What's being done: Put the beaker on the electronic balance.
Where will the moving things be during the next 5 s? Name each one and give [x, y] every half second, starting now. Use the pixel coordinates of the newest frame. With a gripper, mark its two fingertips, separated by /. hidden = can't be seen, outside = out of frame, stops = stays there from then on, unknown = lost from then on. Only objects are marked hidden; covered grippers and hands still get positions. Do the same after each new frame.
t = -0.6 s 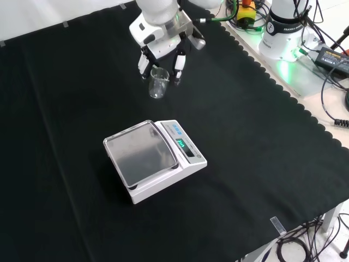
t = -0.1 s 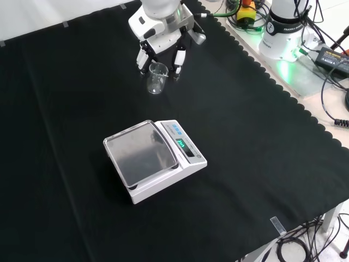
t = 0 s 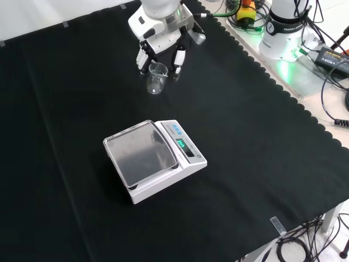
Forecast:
clear glass beaker: [157, 78] [151, 83] [145, 89] [144, 107] [143, 125] [144, 136] [144, 141] [138, 144] [134, 145] [132, 144] [131, 144]
robot gripper: [143, 75]/[176, 79] [135, 80]/[170, 81] [129, 87]/[164, 86] [128, 108]/[162, 104] [128, 130]/[159, 122] [130, 141]/[160, 132] [130, 147]/[159, 137] [124, 149]/[153, 140] [120, 150]/[149, 142] [118, 149]/[147, 142] [117, 149]/[146, 142]

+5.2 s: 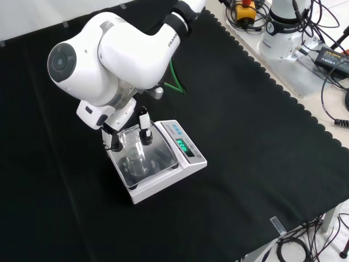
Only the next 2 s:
robot gripper: [117, 150]/[147, 143] [116, 151]/[146, 145] [113, 152]/[141, 147] [113, 152]/[141, 148] [108, 151]/[142, 148]

